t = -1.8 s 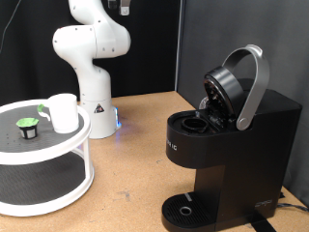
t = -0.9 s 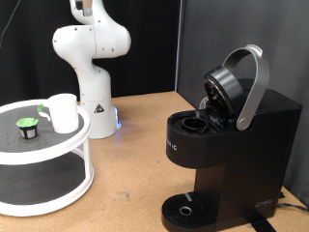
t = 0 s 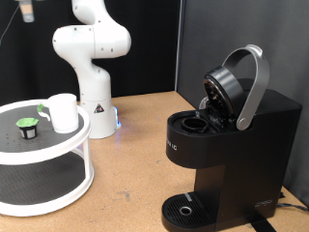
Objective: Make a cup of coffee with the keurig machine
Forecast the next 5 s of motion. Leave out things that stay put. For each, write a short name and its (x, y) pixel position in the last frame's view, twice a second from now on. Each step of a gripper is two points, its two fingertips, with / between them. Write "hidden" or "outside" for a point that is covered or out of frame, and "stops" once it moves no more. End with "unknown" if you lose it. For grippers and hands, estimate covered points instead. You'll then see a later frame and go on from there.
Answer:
white robot gripper: (29, 21)/(28, 15) (8, 28)/(1, 22) (17, 40)/(6, 34) (25, 52)/(11, 46) (30, 62)/(12, 58) (31, 78)/(13, 70) (33, 87)/(14, 78) (36, 96)/(16, 86) (37, 111)/(16, 98) (36, 120)/(16, 107) (37, 125)/(16, 113)

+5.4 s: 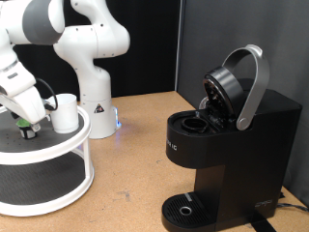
black coffee pod with green top: (28, 128) (28, 128) (25, 125) (21, 117) (24, 109) (42, 102) (63, 95) (83, 89) (99, 86) (122, 77) (138, 70)
white robot gripper: (37, 130)/(16, 117) (35, 129)/(19, 119) (31, 125)/(17, 117) (26, 116)/(14, 109) (27, 108)/(17, 102) (44, 100)/(34, 95) (65, 93)/(55, 89) (85, 87)/(75, 84) (102, 83)/(91, 81) (125, 75)/(115, 73) (143, 69)/(132, 66)

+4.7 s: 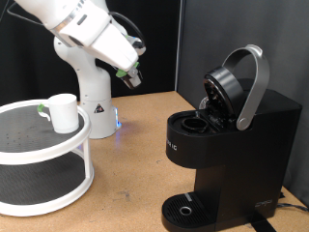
black coffee pod with green top: (130, 76) (144, 67) (169, 57) (179, 57) (178, 71) (183, 89) (189, 107) (191, 115) (193, 122) stops
white robot gripper: (135, 74)/(124, 71) (148, 65)/(137, 62) (173, 56)/(162, 53) (183, 55)/(171, 52) (183, 70)/(171, 66) (188, 89)/(176, 84) (194, 107)/(182, 101) (197, 116)/(185, 109) (200, 124)/(187, 115) (204, 127)/(185, 114) (205, 126)/(185, 113)

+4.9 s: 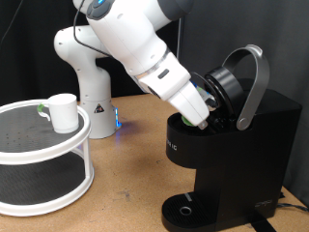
white robot gripper: (205, 127)/(185, 114) (206, 123)/(187, 110) (204, 118)/(187, 106) (201, 115)/(187, 104) (199, 115)/(186, 104) (196, 115)/(186, 104) (176, 97)/(169, 89) (159, 74)/(154, 68) (159, 59)/(147, 55) (180, 40)/(157, 40) (198, 26)/(168, 27)

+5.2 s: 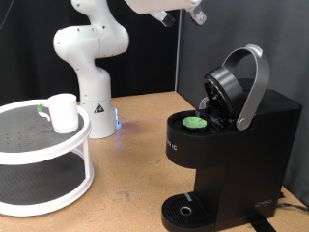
black Keurig lid with silver handle: (236, 87) (236, 87) (236, 87) (236, 87) (236, 87) (236, 87) (236, 87) (236, 87) (236, 87) (233, 87) (229, 88)
white robot gripper: (202, 22)/(171, 24) (221, 11)/(186, 11) (236, 5)/(201, 2) (260, 6)/(225, 1) (285, 12)/(250, 6) (300, 27)/(268, 18) (289, 30)/(276, 26) (275, 37)/(272, 36) (265, 47)/(262, 46) (259, 49)/(255, 48) (248, 52)/(244, 50)

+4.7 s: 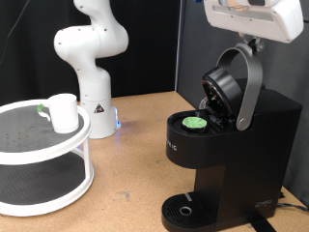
black Keurig lid with silver handle: (232, 87) (227, 89) (222, 91) (216, 95) (211, 103) (208, 108) (208, 111) (208, 114) stops
white robot gripper: (257, 50)/(253, 49) (243, 53)/(239, 51) (229, 55)/(225, 53) (214, 59)/(210, 57) (195, 72)/(190, 71) (185, 83)/(180, 81) (181, 92)/(177, 90) (177, 101)/(173, 99) (178, 97)/(174, 95) (183, 84)/(180, 82) (184, 77)/(181, 75)

